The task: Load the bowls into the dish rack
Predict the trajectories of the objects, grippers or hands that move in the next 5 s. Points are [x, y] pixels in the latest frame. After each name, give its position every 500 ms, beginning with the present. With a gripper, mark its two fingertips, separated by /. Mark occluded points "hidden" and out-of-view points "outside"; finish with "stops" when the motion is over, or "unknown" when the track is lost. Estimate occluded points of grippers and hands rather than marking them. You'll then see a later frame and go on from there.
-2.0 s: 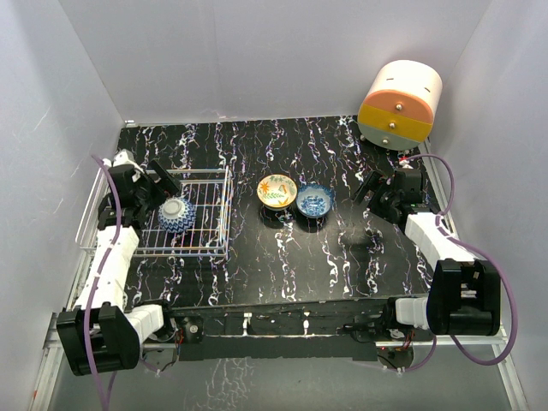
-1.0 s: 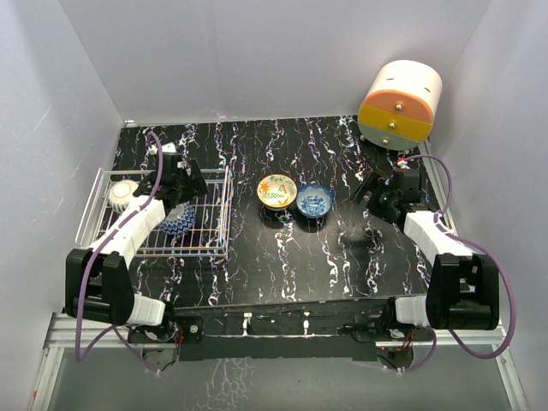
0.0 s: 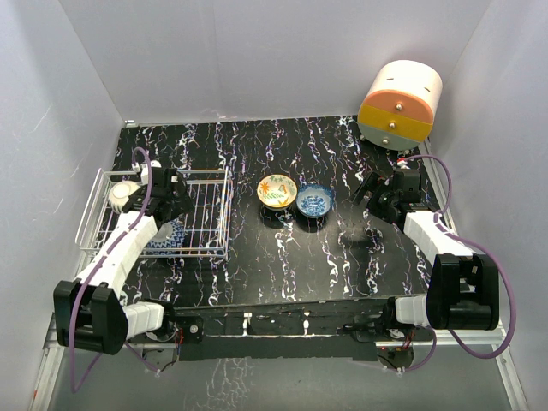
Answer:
blue zigzag patterned bowl: [165, 235] [165, 235] [164, 235] [153, 235] [138, 235] [127, 235] [122, 235] [122, 235] [122, 235] [118, 236] [116, 236]
robot's left gripper: [153, 220]/[183, 207] [165, 219]/[192, 211] [149, 240]/[177, 227] [136, 246]/[163, 229] [122, 246]/[146, 226] [110, 246]/[133, 225] [102, 241]/[125, 220] [106, 227]/[129, 206] [129, 228]/[152, 210] [120, 230]/[144, 213] [135, 208]/[161, 192]

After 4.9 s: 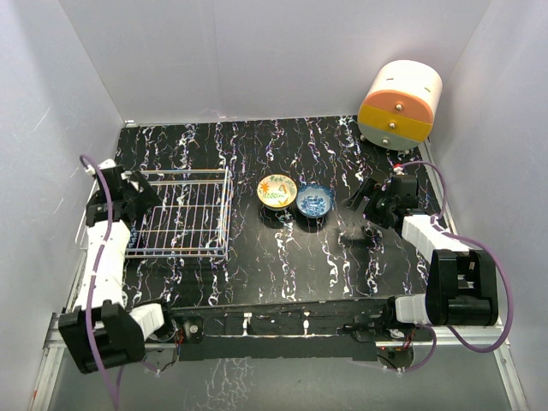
blue and white floral bowl: [314, 201] [314, 201] [314, 201] hidden hidden [314, 201] [312, 200] hidden [210, 158] [192, 191] [197, 199]
robot's left gripper: [130, 216]/[155, 199] [221, 172]/[251, 174] [290, 193]/[313, 210] [323, 200]/[340, 221] [323, 208]/[337, 227] [322, 211]/[328, 218] [327, 209]/[329, 211] [325, 178]/[328, 180] [221, 148]/[224, 148] [189, 184]/[190, 182] [195, 184]/[195, 182]
robot's right gripper: [346, 204]/[367, 216] [348, 203]/[369, 216] [361, 186]/[381, 202] [376, 186]/[394, 204] [375, 188]/[393, 206] [374, 188]/[392, 206] [375, 188]/[393, 207] [378, 188]/[394, 207] [374, 191]/[390, 210] stops

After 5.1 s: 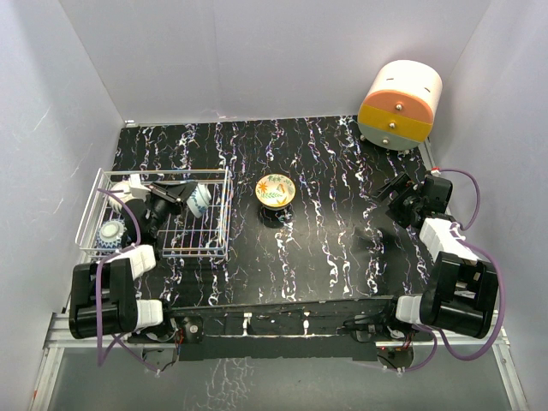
blue and white floral bowl: [198, 199] [200, 199] [199, 205] [193, 209] [188, 214] [183, 215] [179, 216] [179, 216] [180, 215] [181, 211] [172, 201]
robot's left gripper: [195, 183]/[196, 181] [198, 184]/[198, 182] [195, 189]/[195, 187] [189, 192]/[189, 189] [179, 199]/[181, 192] [167, 214]/[179, 192] [148, 205]/[168, 184] [161, 212]/[185, 197] [170, 219]/[196, 207] [166, 218]/[190, 203] [161, 213]/[185, 198]

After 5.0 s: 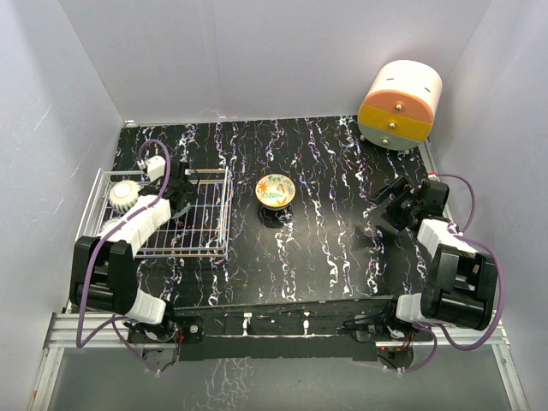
robot's left gripper: [159, 211]/[183, 196] [150, 207]/[174, 192] [156, 201]/[182, 186] [181, 180]/[213, 173] [274, 185]/[298, 205] [283, 194]/[303, 214] [282, 193]/[300, 211] [282, 194]/[297, 208] [286, 198]/[292, 203] stops

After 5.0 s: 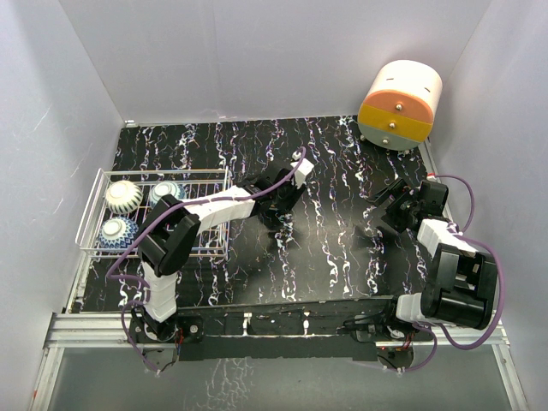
yellow bowl with orange flowers: hidden hidden hidden hidden [269, 168] [226, 154] [197, 179] [195, 198] [198, 207] [196, 210] [194, 212]
robot's left gripper: [284, 195]/[293, 203] [287, 197]/[290, 199] [283, 193]/[285, 195] [282, 186]/[284, 188] [280, 175]/[283, 177] [243, 153]/[246, 154] [202, 169]/[204, 168] [192, 188]/[194, 187] [194, 199]/[194, 198] [190, 203]/[190, 201] [184, 205]/[184, 204]

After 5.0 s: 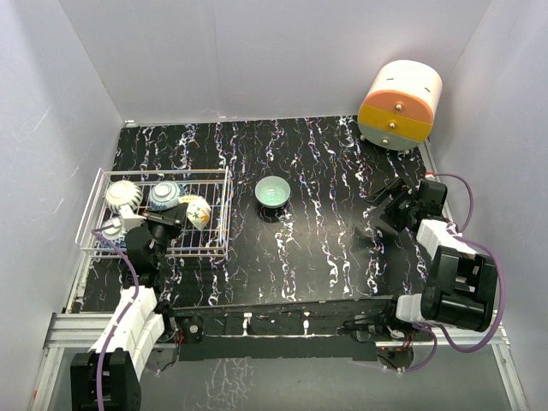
yellow bowl with orange flowers: [194, 212] [189, 214] [187, 214] [186, 217] [186, 217] [186, 217] [185, 219] [180, 230] [179, 231] [177, 233] [161, 235]
robot's left gripper: [185, 205]/[185, 204] [176, 209]/[176, 206] [169, 225]/[172, 212] [168, 228]/[175, 209] [162, 219]/[178, 199] [164, 196]/[185, 183] [186, 198]/[210, 192] [180, 204]/[204, 200] [171, 204]/[196, 199] [158, 226]/[183, 219] [139, 234]/[165, 225]

